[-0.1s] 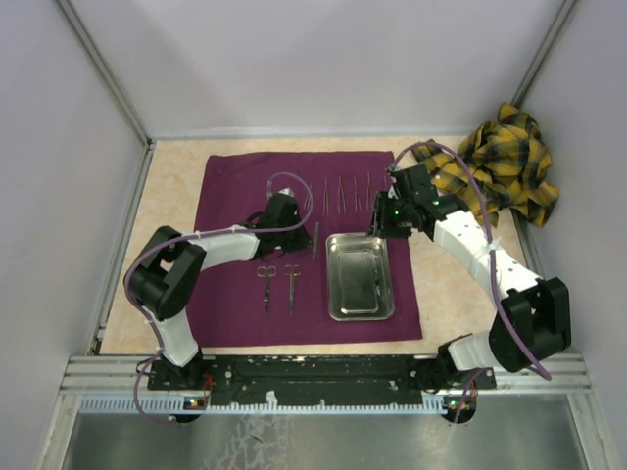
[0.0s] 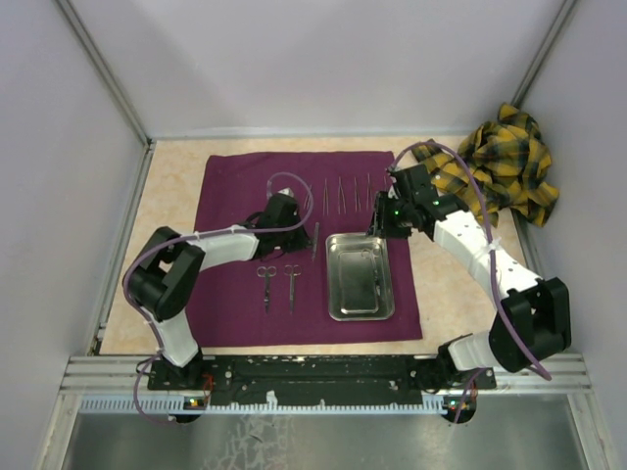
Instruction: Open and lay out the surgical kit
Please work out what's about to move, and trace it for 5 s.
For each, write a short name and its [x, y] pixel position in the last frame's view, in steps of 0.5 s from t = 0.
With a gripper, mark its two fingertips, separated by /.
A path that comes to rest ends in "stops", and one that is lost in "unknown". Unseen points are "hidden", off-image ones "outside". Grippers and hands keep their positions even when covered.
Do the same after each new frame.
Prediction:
robot's left gripper: [310, 243]/[311, 243] [295, 216]/[322, 209] [286, 227]/[312, 224] [281, 236]/[306, 234] stops
robot's right gripper: [369, 233]/[380, 234] [369, 243]/[383, 244] [363, 262]/[373, 262] [365, 273]/[379, 273] [363, 275]/[372, 274] [363, 270]/[365, 270] [359, 268]/[365, 268] [355, 250]/[360, 250] [358, 249]/[363, 248] stops

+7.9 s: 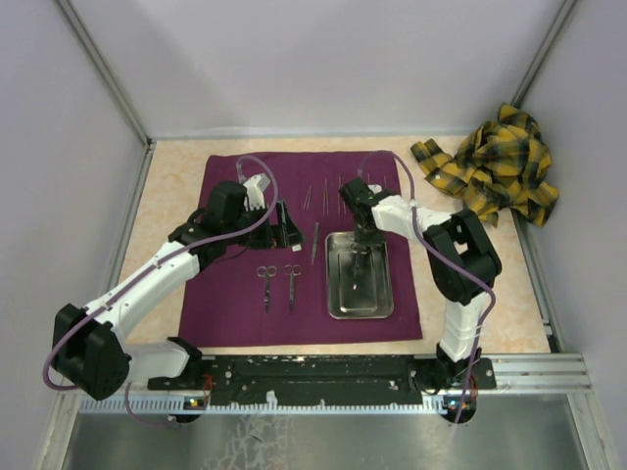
steel surgical scissors: [357, 262] [356, 261] [355, 260] [362, 261] [370, 263] [371, 270] [371, 269] stops
robot's left gripper: [279, 240]/[304, 238] [279, 240]/[304, 238] [279, 239]/[304, 237] [280, 237]/[305, 235] [281, 237]/[305, 236] [281, 238]/[305, 236] [295, 244]/[319, 243] [320, 242]/[336, 242] [327, 241]/[341, 241] [329, 242]/[342, 242] [332, 249]/[345, 249]
robot's right gripper: [368, 246]/[371, 246] [369, 246]/[369, 246] [367, 241]/[367, 241] [367, 237]/[367, 237] [368, 234]/[368, 234] [365, 241]/[370, 240] [369, 263]/[376, 262] [369, 276]/[375, 275] [371, 272]/[372, 272] [370, 264]/[371, 264] [365, 259]/[366, 259]

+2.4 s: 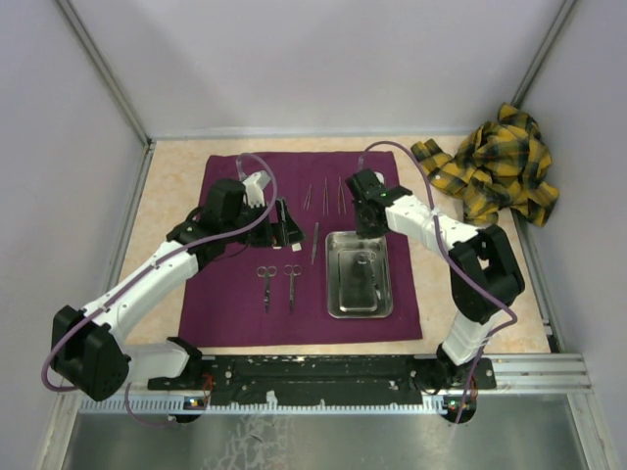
robot's left gripper: [281, 238]/[305, 236] [291, 243]/[314, 242] [317, 242]/[335, 241] [327, 241]/[340, 241] [329, 242]/[342, 242] [332, 248]/[345, 248] [331, 254]/[344, 253] [333, 256]/[347, 255] stops
robot's right gripper: [365, 236]/[368, 236] [369, 261]/[375, 260] [369, 274]/[375, 274] [371, 274]/[372, 273] [370, 266]/[371, 266] [366, 259]/[367, 259] [365, 246]/[369, 246] [363, 237]/[366, 237] [362, 236]/[365, 236] [359, 238]/[362, 238] [359, 242]/[362, 241]

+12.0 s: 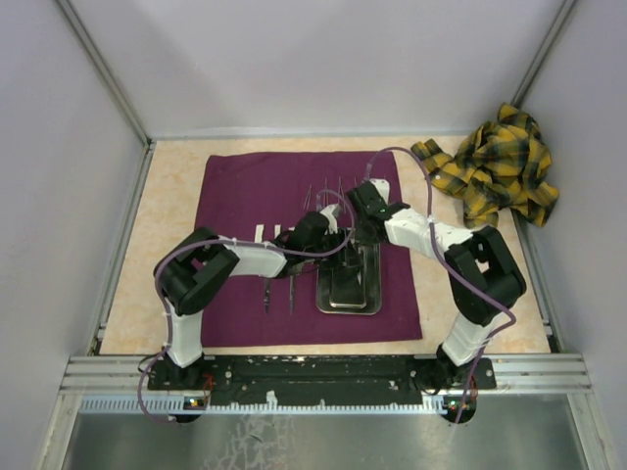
robot's left gripper: [353, 262]/[363, 262] [355, 260]/[365, 259] [363, 254]/[369, 254] [350, 256]/[362, 255] [342, 259]/[352, 259] [340, 252]/[353, 253] [335, 250]/[345, 250] stops
robot's right gripper: [365, 237]/[366, 237] [366, 234]/[366, 234] [366, 239]/[367, 239] [364, 244]/[367, 244] [362, 245]/[365, 245] [351, 240]/[354, 240] [345, 243]/[348, 243] [346, 245]/[349, 245] [349, 243]/[349, 243] [349, 244]/[350, 244] [346, 238]/[346, 238]

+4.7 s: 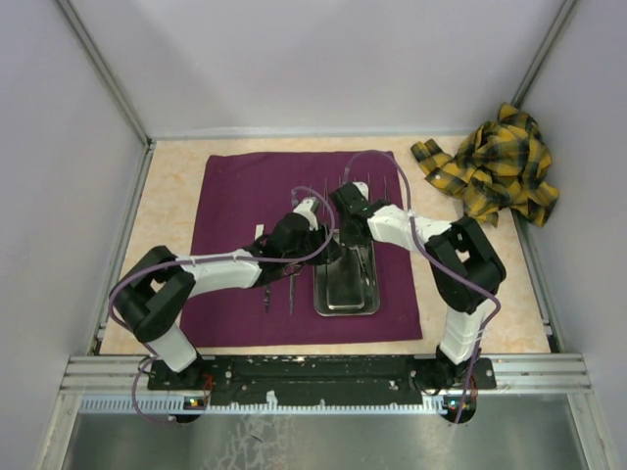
robot's left gripper: [334, 251]/[343, 251] [338, 257]/[347, 257] [344, 255]/[352, 255] [347, 253]/[355, 252] [348, 256]/[356, 256] [346, 256]/[353, 256] [331, 244]/[344, 243] [302, 241]/[317, 239] [295, 250]/[310, 248] [297, 251]/[312, 249] [301, 250]/[314, 249]

